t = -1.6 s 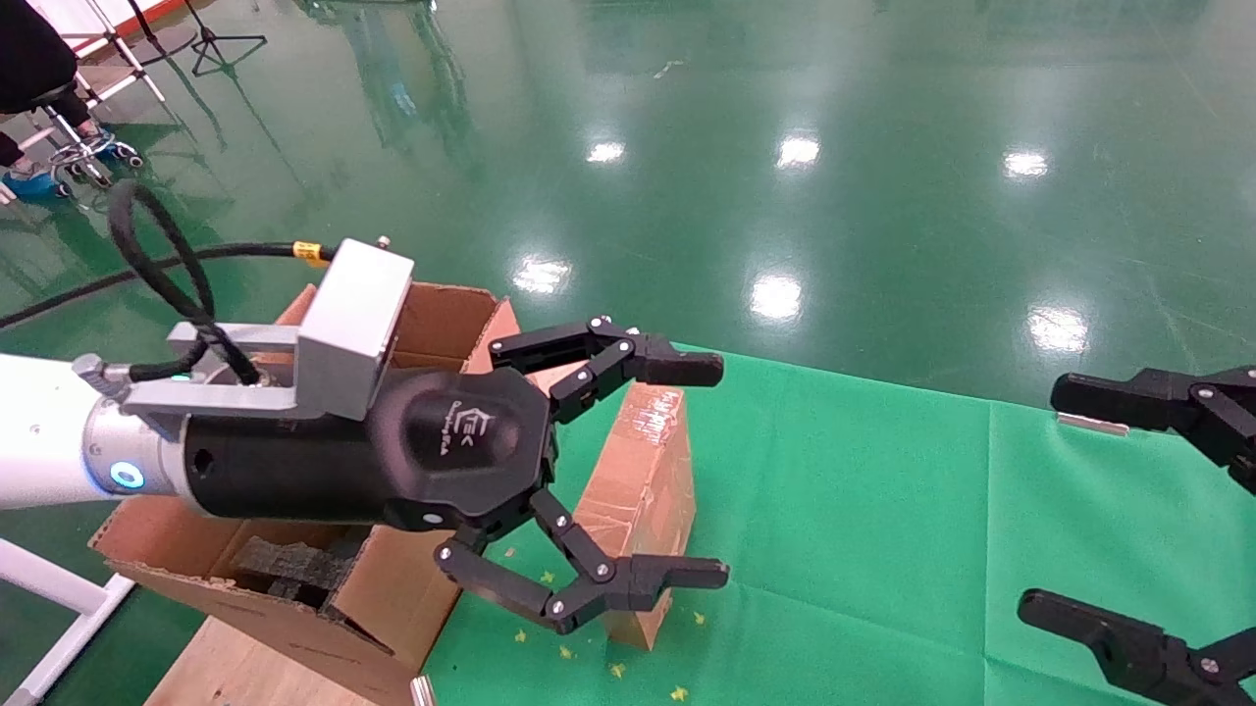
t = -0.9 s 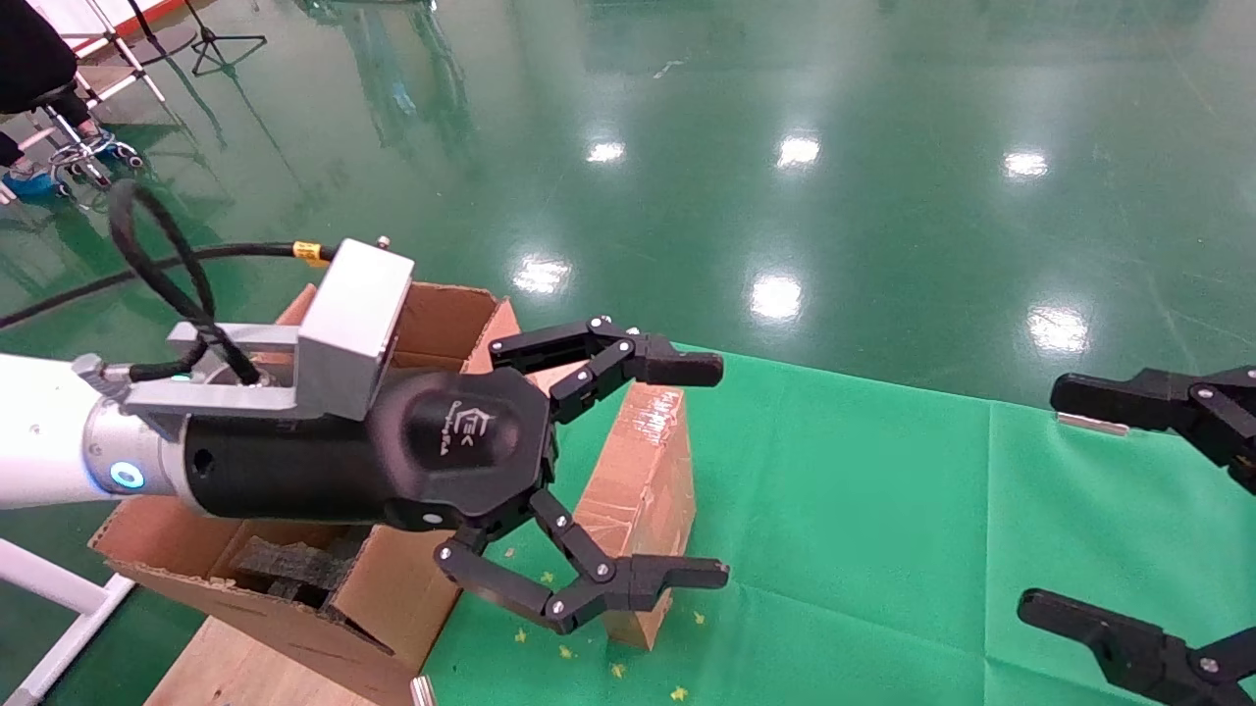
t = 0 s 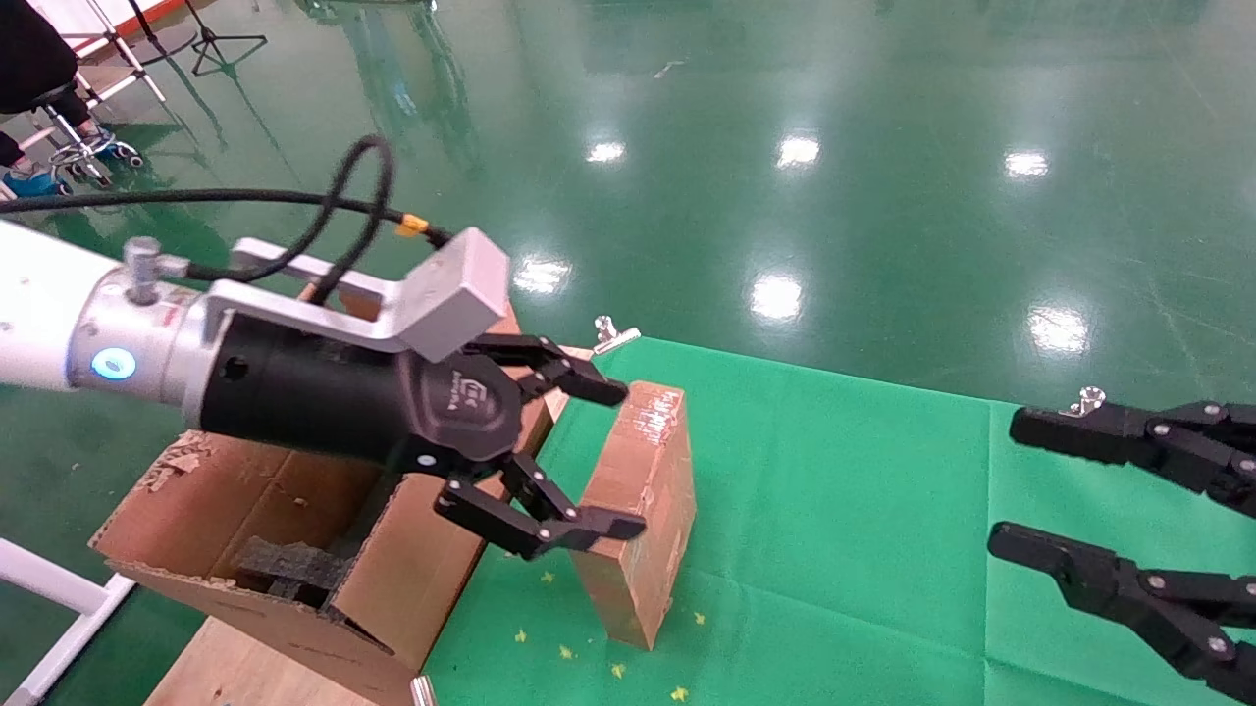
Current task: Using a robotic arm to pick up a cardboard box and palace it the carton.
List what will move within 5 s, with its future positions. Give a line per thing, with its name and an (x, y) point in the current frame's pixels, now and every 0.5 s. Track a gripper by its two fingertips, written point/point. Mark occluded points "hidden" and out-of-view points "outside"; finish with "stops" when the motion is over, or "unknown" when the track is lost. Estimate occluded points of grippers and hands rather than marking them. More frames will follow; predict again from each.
small taped cardboard box: (634, 514) (634, 514) (634, 514) (634, 514) (634, 514) (634, 514) (634, 514) (634, 514) (636, 518) (611, 443) (540, 242)
robot's left gripper: (641, 520)/(636, 404) (625, 520)/(611, 426) (609, 497)/(579, 421) (623, 503)/(581, 442) (655, 490)/(600, 441) (676, 510)/(616, 459) (672, 516)/(612, 465) (670, 514)/(617, 470) (662, 509)/(631, 483) (648, 465)/(638, 455) (544, 244)/(537, 238)
robot's right gripper: (1208, 616)/(1224, 479) (1190, 562)/(1197, 513) (1189, 541)/(1191, 531) (1189, 541)/(1191, 531) (1189, 541)/(1191, 531) (1189, 551)/(1194, 521) (1199, 593)/(1212, 490) (1231, 648)/(1249, 463) (1250, 672)/outside stops

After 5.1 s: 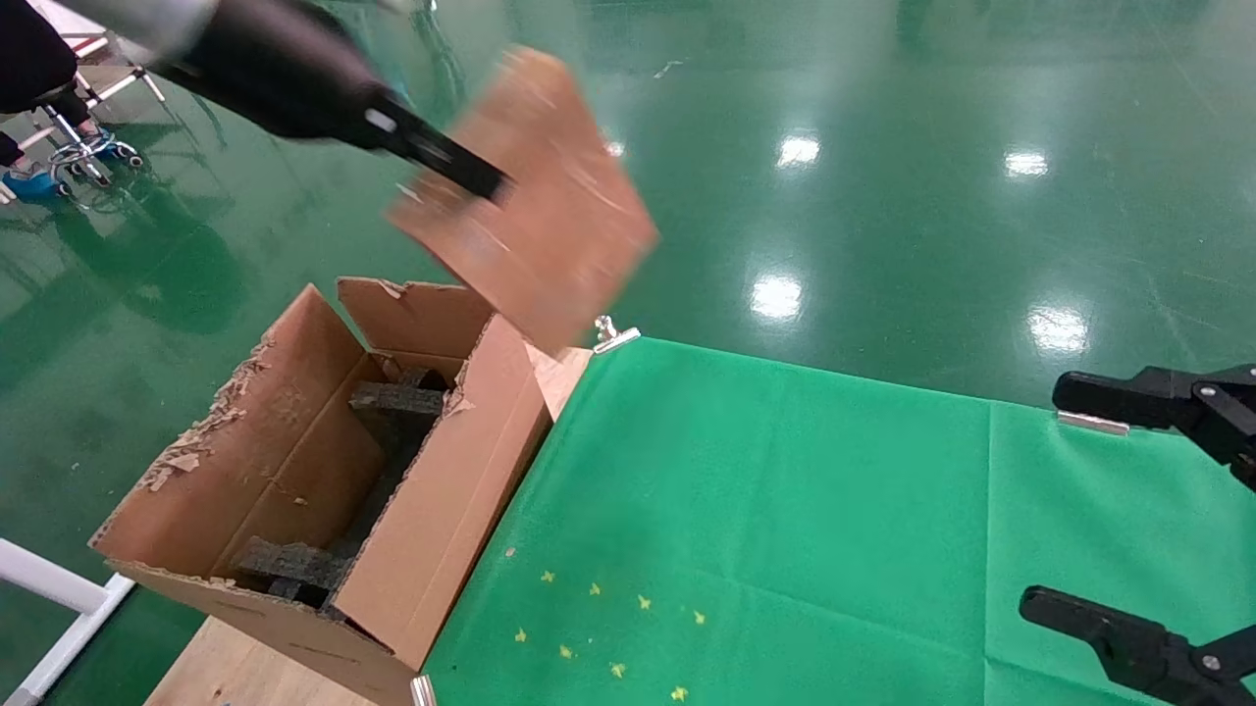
small taped cardboard box: (526, 202) (398, 287) (269, 371) (253, 435) (268, 459) (281, 473) (294, 485) (309, 489) (312, 492) (314, 488) (324, 499)
robot's left gripper: (495, 207)/(488, 201) (277, 241)/(269, 237) (239, 357)/(231, 355) (232, 422)/(224, 420) (246, 451)/(239, 449) (268, 473)/(261, 471) (287, 471)/(280, 468) (312, 487)/(307, 484) (316, 487)/(309, 484) (322, 472)/(300, 463) (335, 436)/(288, 417)

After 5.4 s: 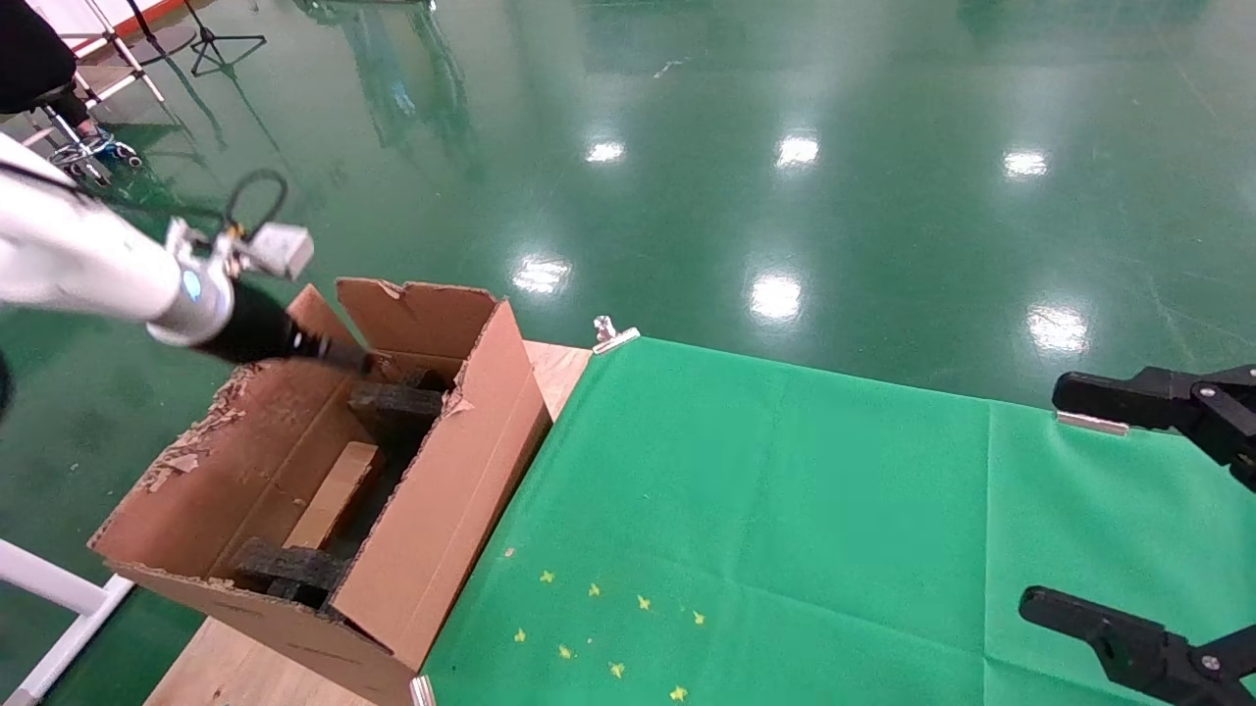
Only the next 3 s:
robot's left gripper: (394, 362)/(337, 350) (519, 257)/(477, 266) (564, 261)/(526, 263) (627, 303)/(595, 276) (674, 363)/(650, 297) (704, 463)/(694, 340) (716, 577)/(718, 397)

